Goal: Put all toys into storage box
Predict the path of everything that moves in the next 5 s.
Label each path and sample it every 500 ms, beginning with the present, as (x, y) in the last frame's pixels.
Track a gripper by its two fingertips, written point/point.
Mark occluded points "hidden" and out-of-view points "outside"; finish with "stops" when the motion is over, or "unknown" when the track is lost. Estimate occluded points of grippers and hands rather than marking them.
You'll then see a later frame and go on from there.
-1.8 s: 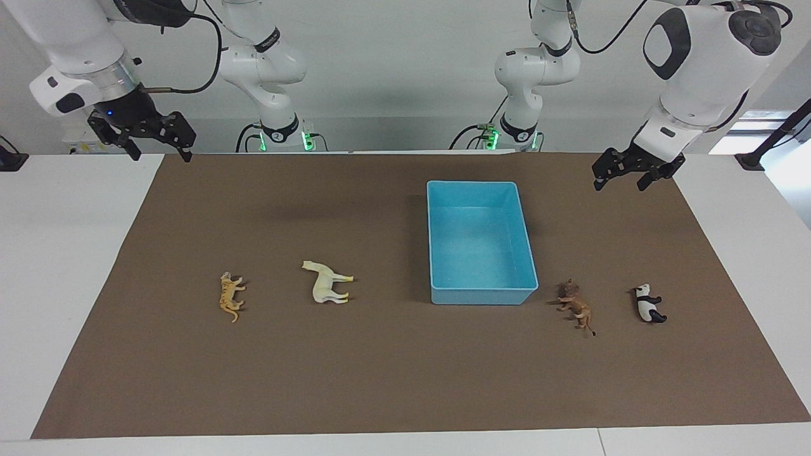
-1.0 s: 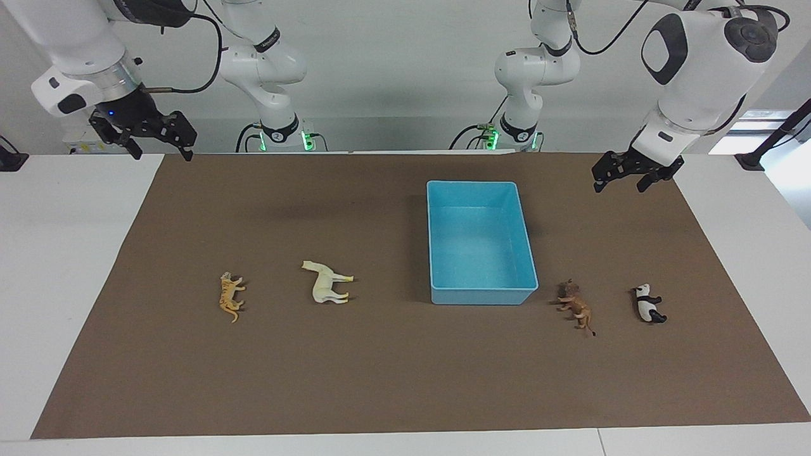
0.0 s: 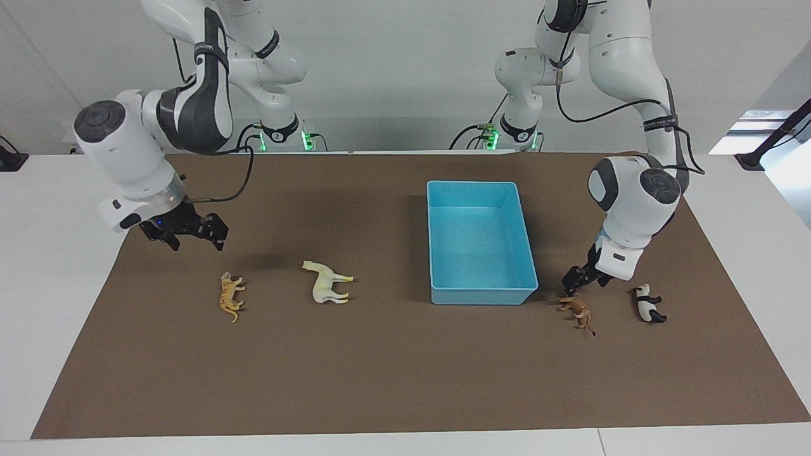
orange toy tiger: (231, 295) (231, 295) (231, 295) (231, 295) (230, 296) (228, 299) (230, 291) (256, 270) (411, 208) (468, 221) (476, 245)
brown toy lion: (577, 307) (577, 307) (577, 306) (585, 292) (579, 271) (497, 253) (478, 256) stops
robot's left gripper: (572, 295)/(602, 285) (573, 308)/(599, 294) (575, 309)/(589, 300) (592, 297)/(601, 291) (551, 273)/(559, 266) (495, 255)/(515, 241) (561, 266)/(590, 249) (659, 283)/(690, 271) (648, 304)/(680, 294) (634, 301)/(666, 293) (635, 302)/(655, 297)
robot's right gripper: (182, 252)/(223, 252) (196, 280)/(234, 280) (210, 293)/(248, 290) (215, 294)/(251, 289) (215, 296)/(249, 292) (220, 295)/(242, 294) (217, 293)/(239, 291) (291, 236)/(317, 236) (455, 193)/(480, 188) (476, 216)/(499, 210) (461, 215)/(498, 209)

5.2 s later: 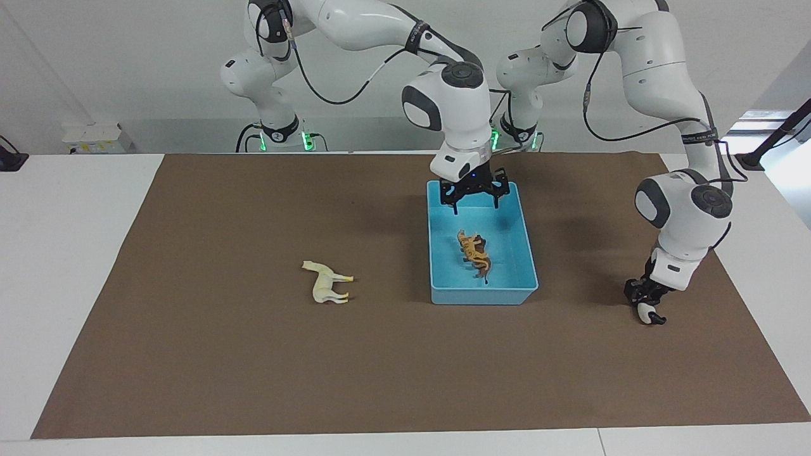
orange toy tiger: (473, 250) (473, 250) (468, 250) (458, 251) stops
cream toy horse: (327, 282) (327, 282) (327, 282) (327, 282) (326, 283) (373, 254) (446, 232) (473, 249) (457, 270) stops
toy panda: (648, 307) (639, 303) (550, 268) (496, 260) (480, 257) (480, 257) (481, 258) (484, 260) (493, 261) (508, 266) (508, 266)
robot's left gripper: (638, 302)/(656, 296) (616, 294)/(633, 285) (507, 255)/(523, 243) (493, 240)/(521, 220) (595, 203)/(628, 189) (590, 179)/(628, 174) (602, 181)/(641, 179) stops
robot's right gripper: (433, 217)/(472, 215) (332, 257)/(372, 263) (312, 275)/(347, 280) (304, 280)/(338, 284) (308, 288)/(338, 291) (335, 266)/(352, 267) (459, 225)/(477, 223) (465, 226)/(498, 226) (376, 222)/(420, 223) (165, 242)/(215, 237) (149, 212)/(197, 209)

